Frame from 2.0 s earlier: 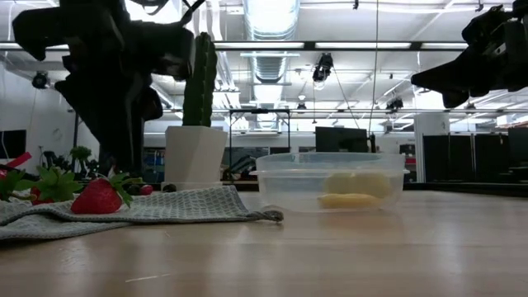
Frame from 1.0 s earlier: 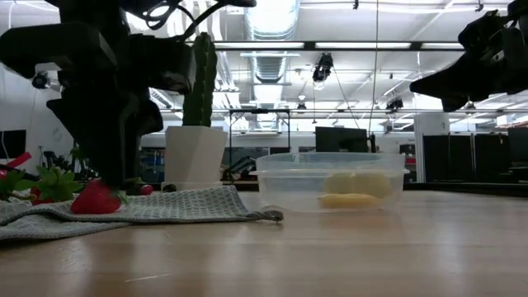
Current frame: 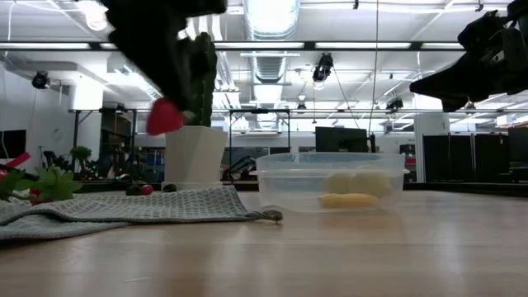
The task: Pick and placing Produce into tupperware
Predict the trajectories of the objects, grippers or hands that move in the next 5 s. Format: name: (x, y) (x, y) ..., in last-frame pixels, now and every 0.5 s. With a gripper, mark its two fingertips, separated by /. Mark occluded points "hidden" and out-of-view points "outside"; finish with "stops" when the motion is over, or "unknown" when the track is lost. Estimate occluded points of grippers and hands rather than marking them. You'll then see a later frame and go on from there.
red strawberry: (167, 116) (254, 113) (280, 154) (281, 176) (284, 181) (286, 187) stops
robot's left gripper: (192, 104)/(192, 104) (277, 83)/(277, 83) (292, 146)/(292, 146) (289, 172)/(289, 172) (291, 167)/(291, 167) (292, 159)/(289, 161) (255, 99)/(248, 102) (161, 102)/(148, 103) (85, 126)/(68, 129) (69, 153)/(50, 157) (59, 170)/(40, 176)

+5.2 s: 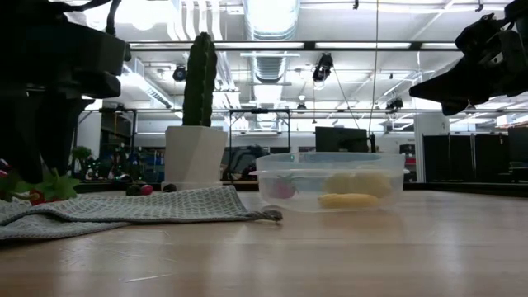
red strawberry: (50, 191) (50, 191) (50, 191) (49, 192) (46, 193) (69, 185) (127, 157) (235, 116) (282, 134) (286, 171) (285, 181)
robot's left gripper: (60, 172)/(41, 177) (66, 171)/(49, 177) (69, 174)/(51, 180) (69, 181)/(52, 188) (60, 185)/(60, 185) (77, 177)/(77, 177) (132, 146)/(132, 146) (251, 95)/(251, 95) (293, 112)/(293, 112) (292, 154)/(292, 154) (290, 167)/(290, 167)

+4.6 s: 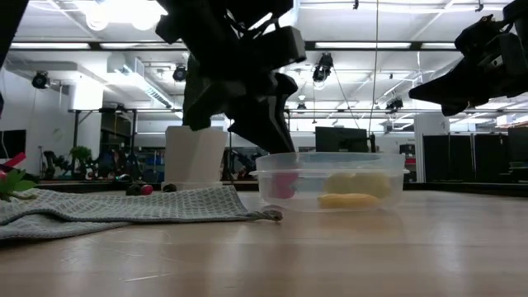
robot's left gripper: (291, 158)/(291, 158) (289, 167)/(289, 167) (292, 162)/(287, 168) (257, 102)/(253, 106) (145, 110)/(139, 106) (75, 145)/(65, 143) (45, 173)/(31, 176) (38, 190)/(22, 195) (41, 198)/(23, 203) (33, 206)/(16, 212) (16, 197)/(16, 197)

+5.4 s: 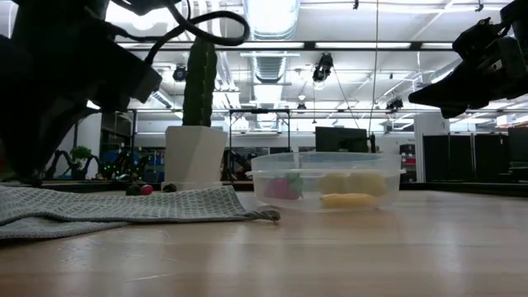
red strawberry: (5, 167) (110, 141) (217, 116) (284, 113) (298, 145) (296, 165) (308, 178) (314, 192) stops
robot's left gripper: (31, 174)/(31, 174) (99, 145)/(99, 145) (243, 113)/(243, 113) (308, 90)/(308, 90) (322, 146)/(322, 146) (319, 156)/(319, 156) (320, 156)/(318, 157) (311, 133)/(308, 134) (216, 107)/(215, 109) (160, 123)/(162, 124) (138, 145)/(141, 147)

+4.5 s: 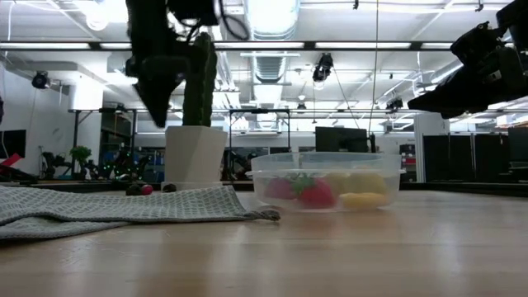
robot's left gripper: (160, 123)/(162, 124) (138, 145)/(141, 147) (137, 151)/(143, 155) (138, 162)/(146, 167) (132, 173)/(139, 179) (136, 180)/(141, 187) (133, 183)/(137, 190) (133, 189)/(136, 196) (132, 191)/(134, 196) stops
robot's right gripper: (409, 105)/(409, 105) (406, 99)/(406, 99) (413, 42)/(409, 45) (411, 66)/(402, 73) stops

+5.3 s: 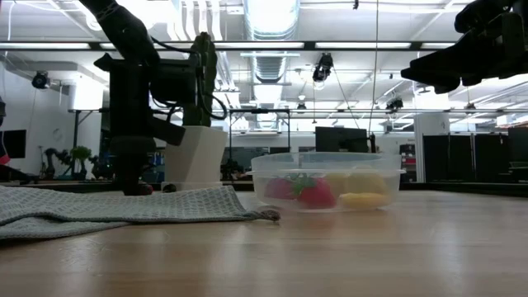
small dark berry: (134, 191) (136, 191) (141, 191) (141, 191) (141, 191) (140, 191) (146, 187) (186, 160) (257, 106) (301, 156) (296, 174)
robot's left gripper: (131, 194)/(131, 195) (131, 191)/(132, 196) (141, 189)/(139, 194) (146, 190)/(143, 196) (147, 193)/(144, 198) (146, 195)/(145, 197) (151, 190)/(150, 192) (192, 159)/(191, 159) (263, 102)/(262, 100) (299, 148)/(298, 149) (303, 167)/(301, 170)

